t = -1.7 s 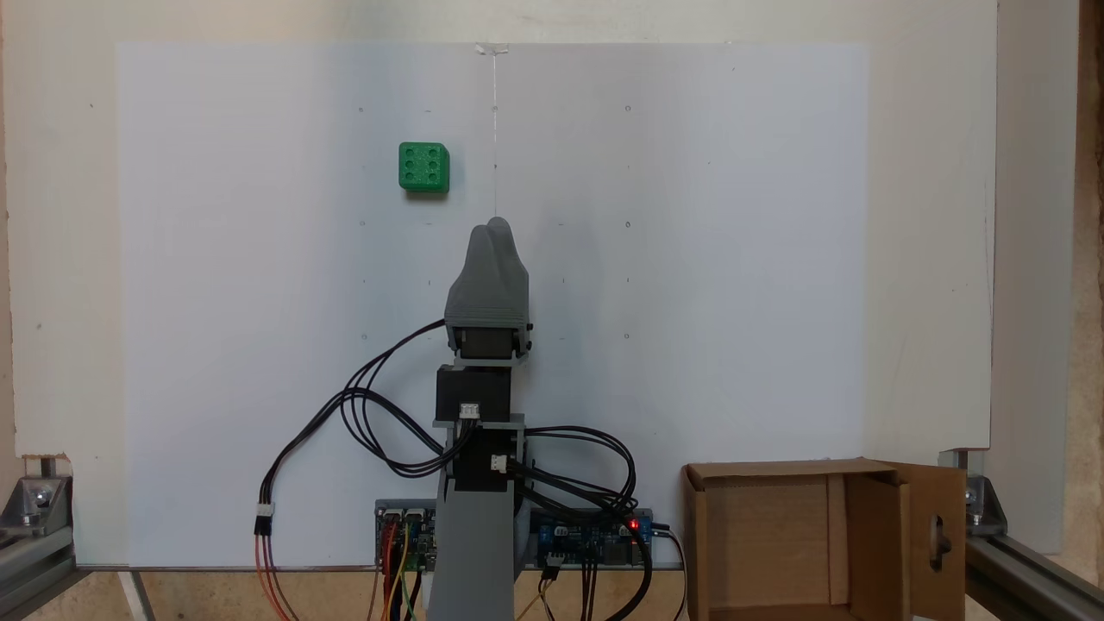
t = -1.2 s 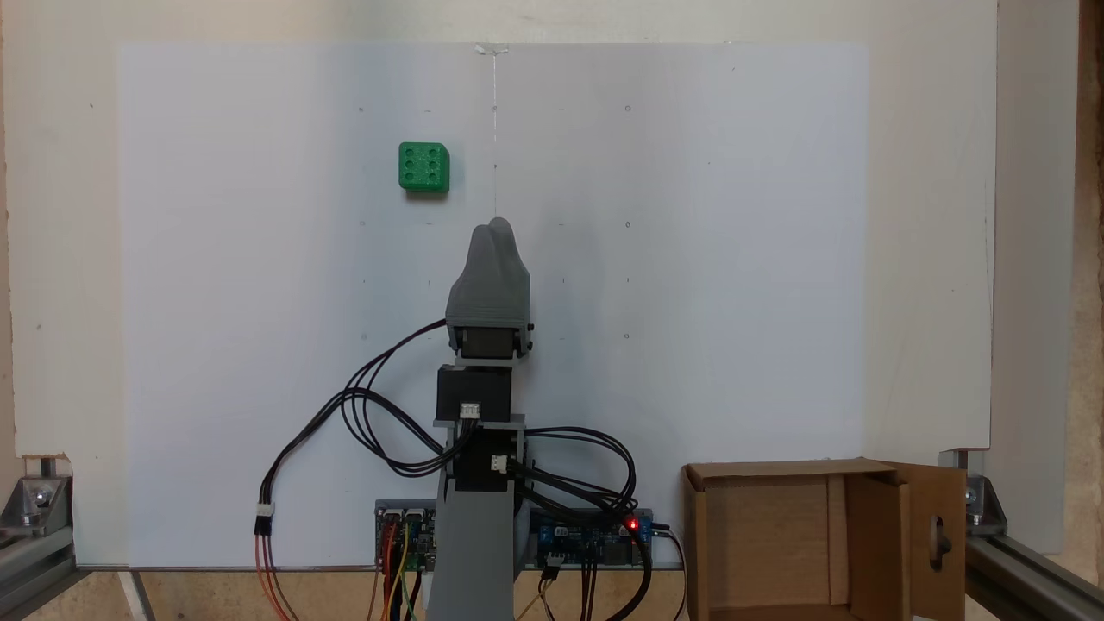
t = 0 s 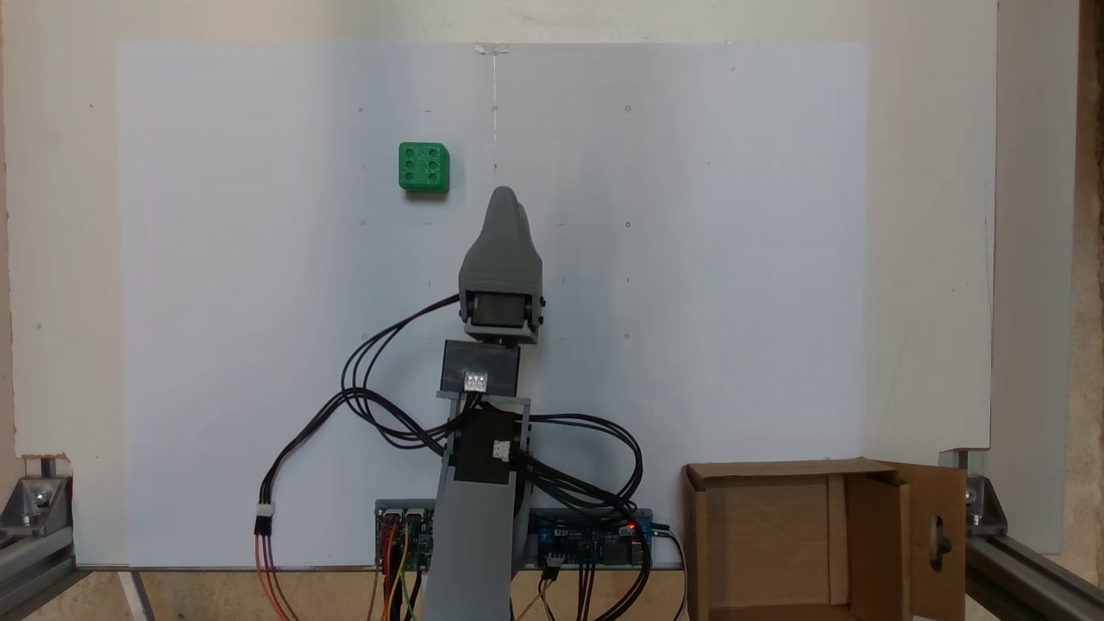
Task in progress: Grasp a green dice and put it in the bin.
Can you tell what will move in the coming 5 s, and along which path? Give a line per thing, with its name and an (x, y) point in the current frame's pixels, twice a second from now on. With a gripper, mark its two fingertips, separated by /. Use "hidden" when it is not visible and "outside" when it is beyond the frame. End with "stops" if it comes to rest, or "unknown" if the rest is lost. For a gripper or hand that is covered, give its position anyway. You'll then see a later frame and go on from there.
gripper: (502, 188)/(509, 202) (513, 161)/(514, 212) (481, 195)/(475, 263) (463, 145)/(453, 223) (466, 140)/(450, 218) (414, 109)/(404, 188) (416, 107)/(406, 185) (421, 107)/(410, 181) (429, 107)/(415, 179) stops

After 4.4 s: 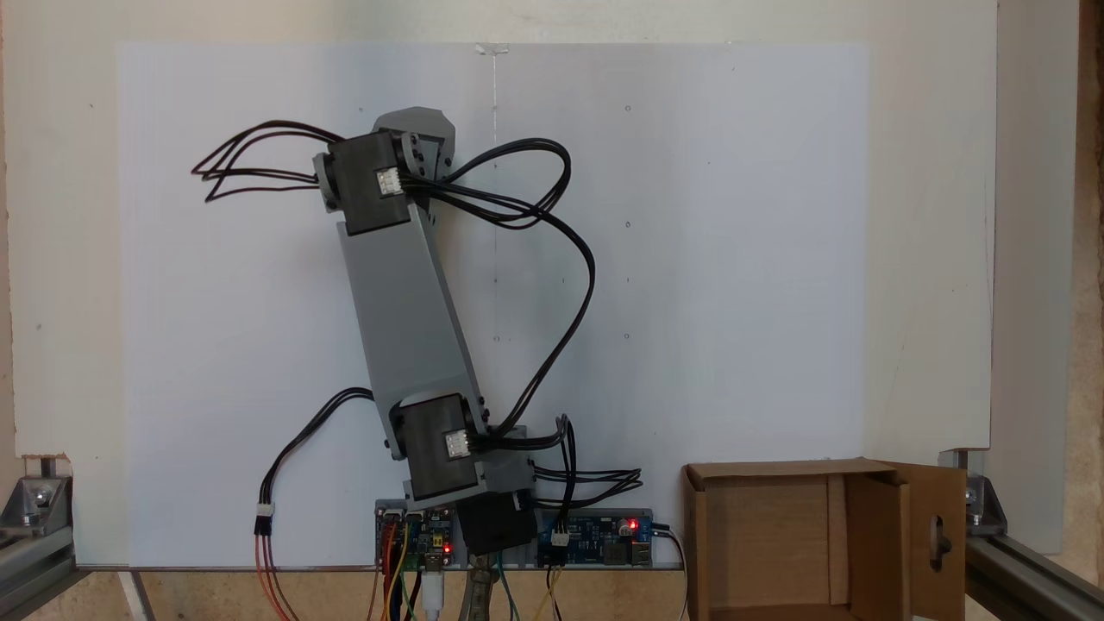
green dice: hidden hidden hidden (428, 173) (428, 173) (428, 176) (428, 178) (425, 190) (422, 202) (512, 246) (663, 312)
gripper: (432, 109)/(418, 180) (433, 108)/(420, 177) (437, 112)/(423, 177) (439, 117)/(426, 179) (439, 119)/(426, 180) (442, 121)/(429, 179) (436, 143)/(427, 184) (430, 160)/(424, 191) (428, 174)/(422, 206) (455, 163)/(445, 198) (605, 162)/(586, 199)

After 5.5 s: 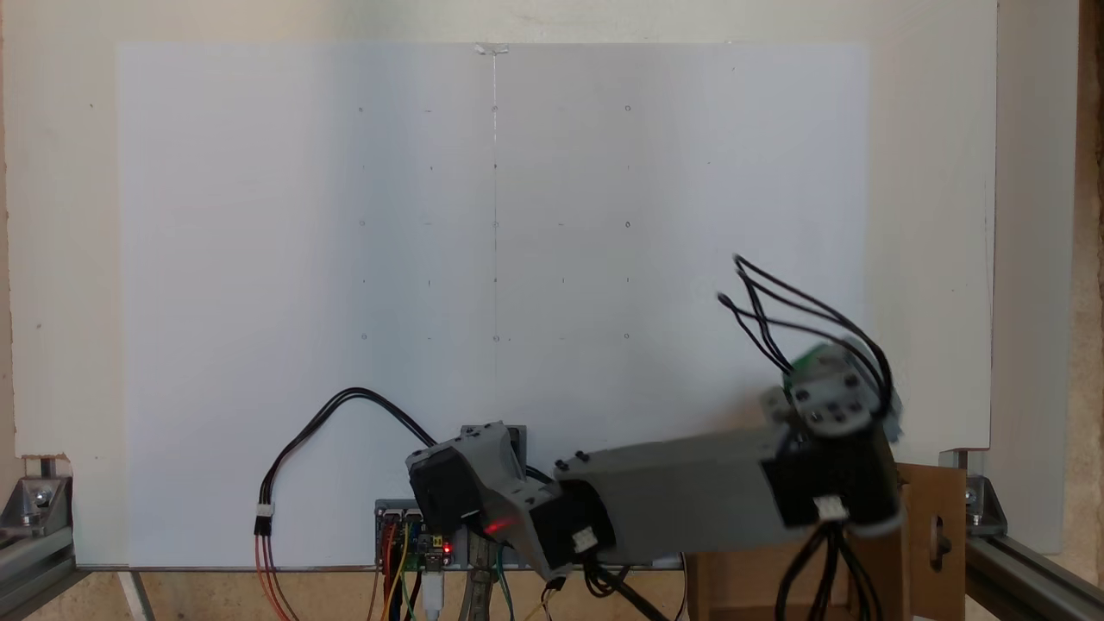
green dice: (814, 378) (794, 425) (774, 472) (754, 519) stops
gripper: (860, 352)/(822, 373) (885, 551)/(844, 558) (844, 561)/(797, 569) (927, 488)/(841, 511) (782, 170)/(716, 242) (514, 86)/(505, 171) (496, 147)/(494, 207) (483, 149)/(485, 184) (483, 199)/(487, 209) (514, 243)/(518, 230) (499, 252)/(504, 237)

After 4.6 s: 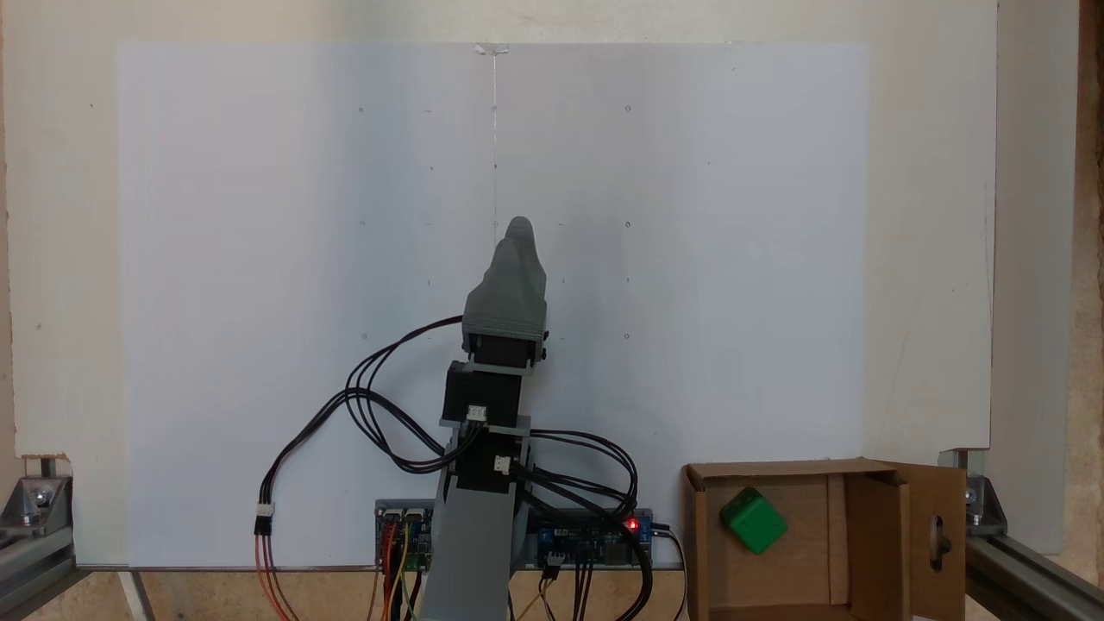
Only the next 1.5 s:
gripper: (511, 248)/(516, 233) (496, 252)/(502, 237) (472, 252)/(478, 236) (472, 252)/(478, 236)

